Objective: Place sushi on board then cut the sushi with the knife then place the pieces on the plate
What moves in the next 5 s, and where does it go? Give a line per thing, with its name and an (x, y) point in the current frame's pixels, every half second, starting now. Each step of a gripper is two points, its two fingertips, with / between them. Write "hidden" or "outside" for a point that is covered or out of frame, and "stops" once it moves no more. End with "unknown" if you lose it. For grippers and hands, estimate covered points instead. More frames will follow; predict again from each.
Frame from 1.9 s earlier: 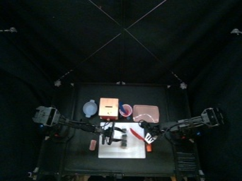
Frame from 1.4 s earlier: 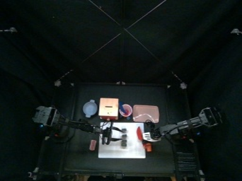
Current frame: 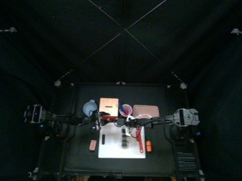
dark green sushi piece: (124, 131) (124, 130) (134, 127) (136, 121) (137, 116) (138, 112) stops
dark green sushi piece: (124, 137) (124, 137) (124, 137) (124, 137) (124, 137) (124, 137) (124, 137) (125, 136) (125, 136) (146, 118) (143, 113)
right gripper: (123, 133)/(124, 127) (124, 131)/(124, 128) (133, 129)/(135, 125) (134, 124)/(135, 119) (135, 118)/(136, 113) (133, 121)/(134, 116) (127, 134)/(129, 128) (125, 136)/(127, 131) (124, 138)/(125, 134) (144, 120)/(145, 117) (141, 115)/(141, 111)

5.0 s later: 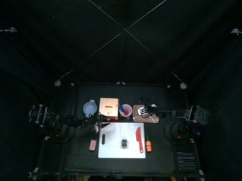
dark green sushi piece: (124, 142) (124, 142) (124, 142) (124, 142) (124, 142) (124, 142) (135, 130) (144, 120) (148, 113) stops
right gripper: (141, 115)/(141, 111) (141, 115)/(142, 110) (141, 116)/(142, 110) (132, 130)/(134, 124) (127, 139)/(128, 133) (123, 144)/(124, 140) (134, 132)/(135, 129) (143, 122)/(144, 118) (146, 116)/(146, 112) (146, 114)/(146, 109) (131, 136)/(130, 131)

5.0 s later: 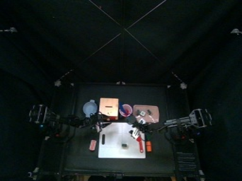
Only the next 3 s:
dark green sushi piece: (124, 146) (124, 146) (127, 143) (140, 132) (144, 125) (149, 118) (152, 113)
right gripper: (131, 136)/(130, 131) (123, 149)/(124, 143) (126, 145)/(127, 141) (138, 134)/(139, 130) (143, 127)/(144, 123) (149, 121)/(149, 115) (153, 115)/(153, 110)

